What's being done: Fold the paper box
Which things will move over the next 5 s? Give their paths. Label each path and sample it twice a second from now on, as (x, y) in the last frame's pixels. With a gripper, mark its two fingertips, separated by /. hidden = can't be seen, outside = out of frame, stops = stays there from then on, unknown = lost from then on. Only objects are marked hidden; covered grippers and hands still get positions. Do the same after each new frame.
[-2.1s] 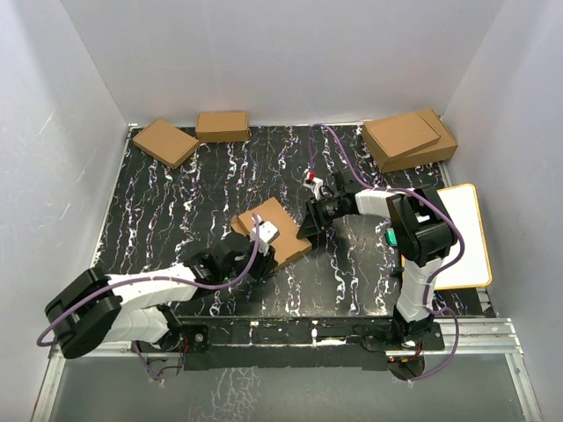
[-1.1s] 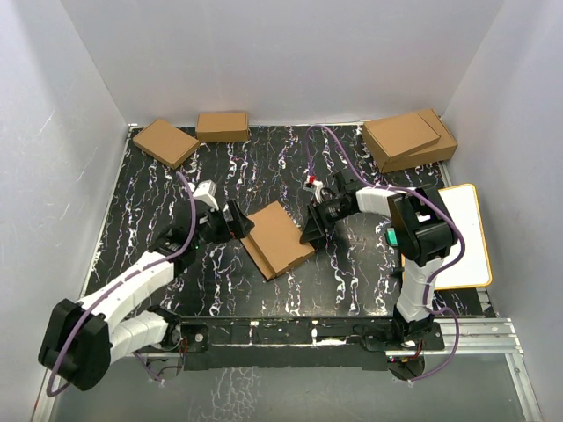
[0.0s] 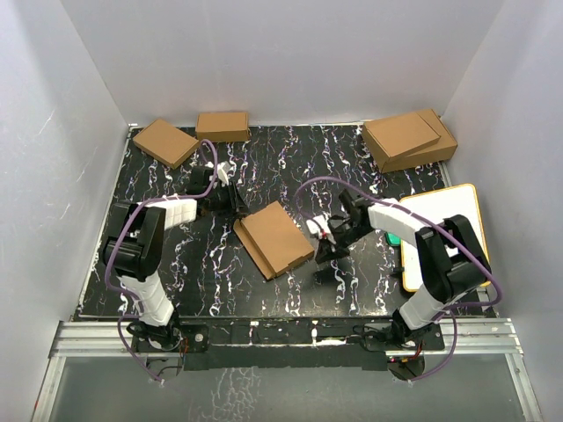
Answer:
brown cardboard box: (274, 240) (274, 244) (265, 236) (263, 234) (263, 234) (263, 230) (267, 225) (272, 220) stops
robot's left gripper: (245, 212)/(250, 211) (243, 222)/(248, 221) (244, 231)/(249, 229) (224, 216)/(241, 213) (225, 230)/(240, 225) (228, 235)/(242, 230) (243, 239)/(254, 235) (264, 242)/(275, 238) (230, 202)/(254, 198) (231, 210)/(254, 207) (241, 215)/(259, 212)
robot's right gripper: (316, 262)/(315, 261) (313, 257)/(313, 256) (307, 236)/(306, 233) (313, 224)/(312, 220) (310, 229)/(311, 226) (299, 221)/(300, 219) (290, 197)/(291, 194) (316, 185)/(322, 176) (323, 209)/(331, 206) (304, 214)/(316, 217) (298, 205)/(311, 209)

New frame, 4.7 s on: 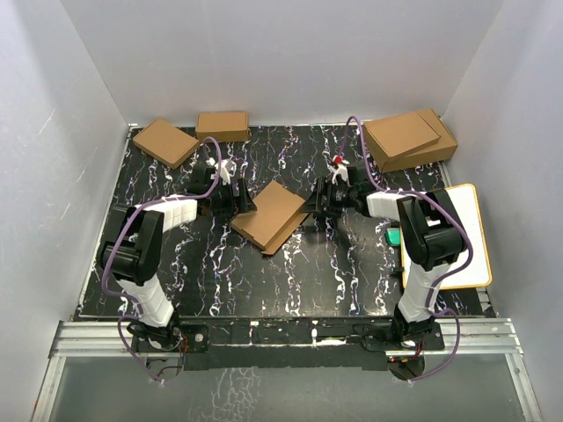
robot's left gripper: (235, 211)/(256, 208) (244, 222)/(261, 218) (248, 228)/(266, 223) (253, 219)/(270, 214) (255, 220)/(272, 216) (248, 217)/(268, 212) (231, 219)/(252, 218) (234, 231)/(252, 228) (237, 239)/(254, 234) (239, 239)/(257, 234) (241, 237)/(258, 232)
robot's right gripper: (301, 210)/(313, 214) (297, 204)/(310, 208) (296, 201)/(308, 204) (297, 201)/(306, 203) (297, 200)/(305, 201) (306, 201)/(318, 201) (311, 233)/(310, 208) (309, 273)/(300, 254) (297, 268)/(292, 258) stops

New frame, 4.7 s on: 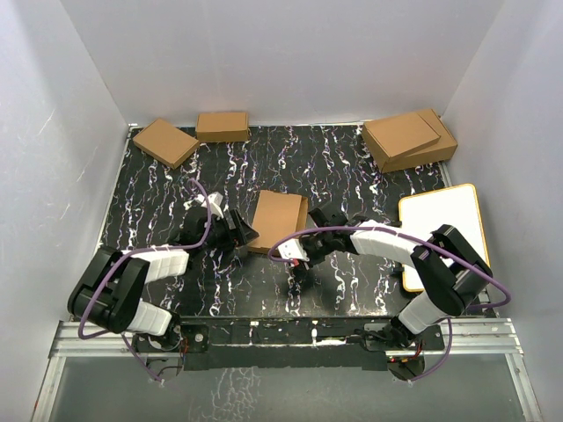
robot's left gripper: (240, 239)/(258, 234) (241, 237)/(258, 232) (242, 236)/(259, 232) (246, 236)/(263, 232) (246, 236)/(262, 231) (247, 235)/(262, 231) (247, 235)/(262, 231) (248, 236)/(263, 232) (253, 235)/(262, 232) stops
robot's right gripper: (294, 266)/(292, 260) (294, 268)/(292, 262) (294, 265)/(291, 259) (294, 264)/(292, 258) (293, 261)/(292, 257) (293, 258)/(293, 256) (296, 255)/(295, 253) stops

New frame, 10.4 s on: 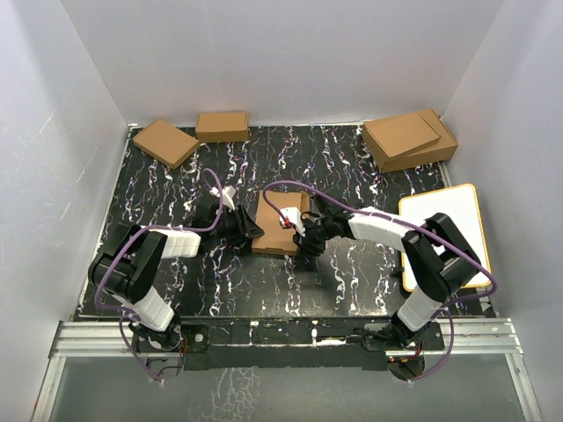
robot's left gripper: (255, 235)/(263, 232) (255, 235)/(263, 232) (255, 235)/(263, 232) (256, 235)/(263, 233) (257, 235)/(264, 232) (258, 234)/(265, 232) (259, 233)/(267, 231) (244, 216)/(262, 216) (251, 229)/(260, 230) (252, 251)/(258, 251) (239, 230)/(248, 229)
robot's right gripper: (297, 255)/(298, 251) (307, 243)/(307, 237) (316, 223)/(317, 223) (313, 222)/(314, 221) (314, 232)/(315, 232) (309, 246)/(309, 245) (302, 250)/(302, 250) (324, 233)/(325, 232) (317, 175)/(318, 173) (307, 197)/(308, 196) (316, 225)/(316, 224)

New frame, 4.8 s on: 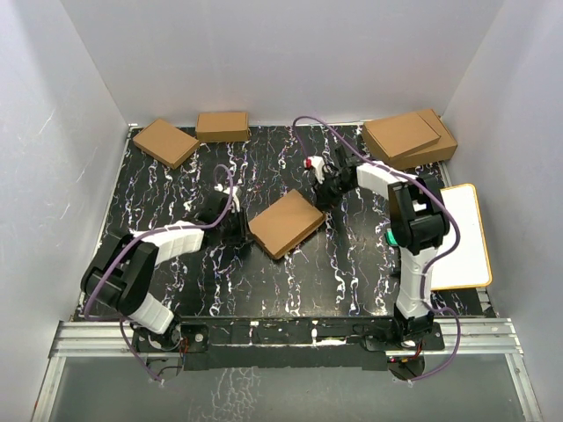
brown cardboard box: (287, 224) (277, 236) stops
robot's left gripper: (246, 238)/(253, 237) (230, 222)/(244, 224) (227, 198)/(248, 222) (253, 229)/(254, 261) (258, 236)/(255, 262) (259, 243)/(256, 262) (259, 245)/(257, 258) stops
robot's right gripper: (314, 211)/(315, 210) (312, 246)/(312, 245) (312, 240)/(312, 237) (321, 267)/(316, 258) (321, 269)/(317, 261) (321, 269)/(316, 261) (322, 271)/(317, 262) (318, 275)/(312, 268) (316, 267)/(311, 261) (313, 266)/(310, 263) (310, 266)/(307, 263)

